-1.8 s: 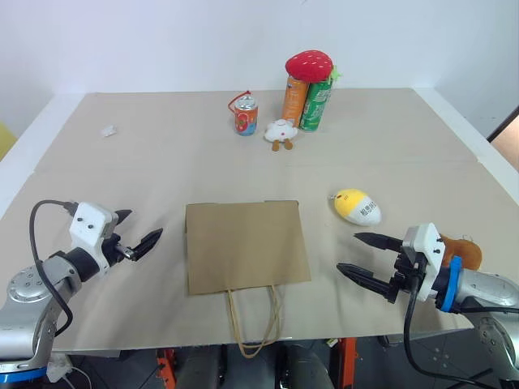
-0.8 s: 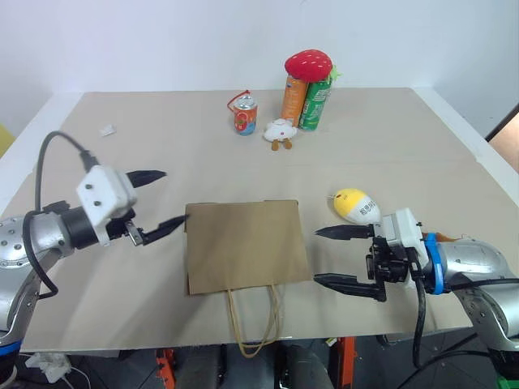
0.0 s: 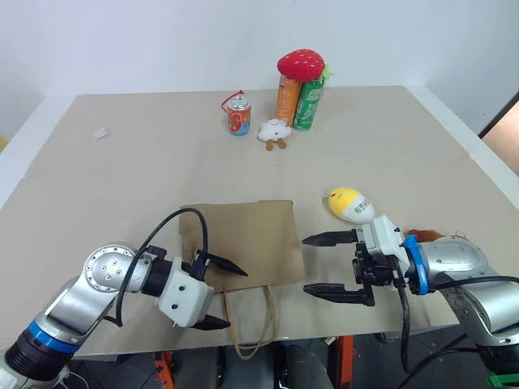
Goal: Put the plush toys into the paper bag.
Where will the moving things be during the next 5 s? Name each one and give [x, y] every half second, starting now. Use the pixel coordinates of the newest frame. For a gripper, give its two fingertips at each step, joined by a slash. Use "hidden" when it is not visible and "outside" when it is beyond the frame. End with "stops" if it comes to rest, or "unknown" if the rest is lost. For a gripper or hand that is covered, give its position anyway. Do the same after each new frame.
brown paper bag: [241, 247] [241, 237] [241, 220] [247, 216] [247, 217] [241, 216] [237, 212] [235, 206] stops
yellow and white egg-shaped plush: [351, 206] [350, 205] [347, 203] stops
brown plush animal: [441, 249] [440, 248] [436, 246] [436, 246] [435, 245] [432, 243] stops
left gripper: [248, 275]/[231, 324] [252, 276]/[244, 297] [260, 237]/[259, 241] [263, 211]/[264, 215] [259, 203]/[260, 207] [239, 205]/[240, 208] [239, 160]/[242, 163] [231, 132]/[234, 135] [241, 128]/[243, 132] [239, 132]/[242, 136] [233, 136]/[236, 140]
right gripper: [302, 241]/[302, 289] [304, 243]/[303, 289] [307, 241]/[304, 285] [285, 235]/[285, 239] [262, 240]/[261, 244] [252, 242]/[251, 245] [252, 240]/[251, 243] [254, 236]/[254, 239] [255, 234]/[255, 237] [261, 230]/[258, 236] [286, 219]/[279, 228]

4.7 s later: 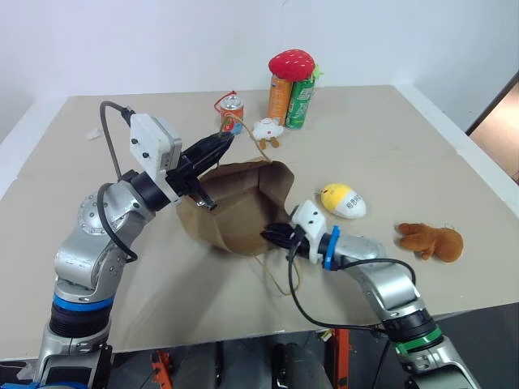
brown paper bag: [235, 206] [235, 202] [235, 199] [235, 198] [235, 196] [235, 194] [237, 197] [236, 196] [235, 198] [232, 199] [230, 196]
yellow and white egg-shaped plush: [344, 201] [344, 201] [344, 201] [338, 186] [279, 197] [251, 190] [228, 201] [230, 196] [229, 197] stops
brown plush animal: [431, 242] [431, 242] [431, 242] [431, 242] [431, 242] [431, 242] [431, 242] [430, 242] [423, 239] [402, 235] [281, 209]
left gripper: [232, 133]/[234, 136] [234, 139]/[236, 142] [236, 144]/[238, 148] [236, 147]/[239, 150] [236, 143]/[238, 146] [237, 141]/[239, 144] [237, 144]/[240, 147] [239, 147]/[242, 150] [240, 148]/[241, 152] [238, 148]/[240, 152] [239, 140]/[242, 143]
right gripper: [264, 227]/[260, 234] [300, 214]/[291, 223] [336, 201]/[322, 213] [349, 182]/[333, 194] [289, 187]/[277, 204] [257, 177]/[246, 200] [305, 179]/[289, 202] [423, 209]/[389, 208] [421, 224]/[399, 231] [391, 223]/[383, 232] [278, 194]/[276, 201]

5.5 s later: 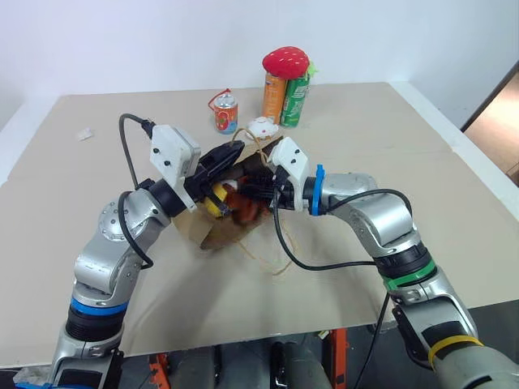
brown paper bag: [230, 197] [228, 197] [229, 197] [233, 196] [263, 193] [261, 198] [263, 199] [264, 200] stops
yellow and white egg-shaped plush: [222, 199] [219, 199] [221, 199] [225, 202] [272, 210] stops
brown plush animal: [246, 203] [246, 199] [248, 197] [252, 199] [284, 183] [277, 185] [280, 185] stops
left gripper: [242, 141]/[245, 144] [240, 142]/[242, 145] [240, 141]/[242, 144] [240, 140]/[242, 143] [234, 137]/[237, 140] [242, 140]/[245, 143] [234, 149]/[242, 162] [223, 161]/[239, 185] [212, 173]/[235, 208] [228, 192]/[251, 227] [240, 193]/[261, 231]
right gripper: [240, 182]/[237, 190] [285, 197]/[276, 224] [285, 211]/[277, 226] [285, 221]/[283, 225] [312, 167]/[311, 171] [298, 169]/[297, 173] [302, 174]/[298, 183] [301, 189]/[297, 200] [299, 203]/[296, 217] [268, 221]/[267, 225] [260, 225]/[259, 229]

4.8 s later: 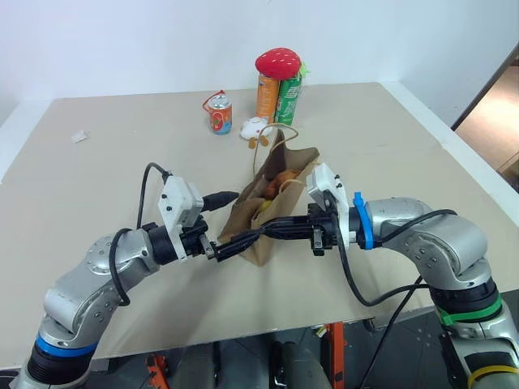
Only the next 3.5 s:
brown paper bag: [267, 201] [267, 201] [269, 200] [267, 199] [266, 219] [268, 243] [271, 250] [267, 250]
yellow and white egg-shaped plush: [270, 209] hidden hidden hidden hidden hidden hidden [259, 259]
brown plush animal: [283, 185] [281, 185] hidden hidden [287, 222] [289, 235] [291, 249] [291, 252]
left gripper: [240, 194]/[261, 233] [240, 191]/[261, 229] [251, 202]/[257, 212] [247, 198]/[248, 200] [235, 206]/[236, 211] [226, 219]/[228, 225] [221, 221]/[222, 241] [196, 171]/[207, 209]
right gripper: [260, 226]/[259, 230] [259, 224]/[258, 228] [258, 224]/[257, 228] [291, 206]/[289, 230] [333, 172]/[330, 209] [349, 159]/[350, 198] [343, 160]/[344, 200] [345, 154]/[343, 189]

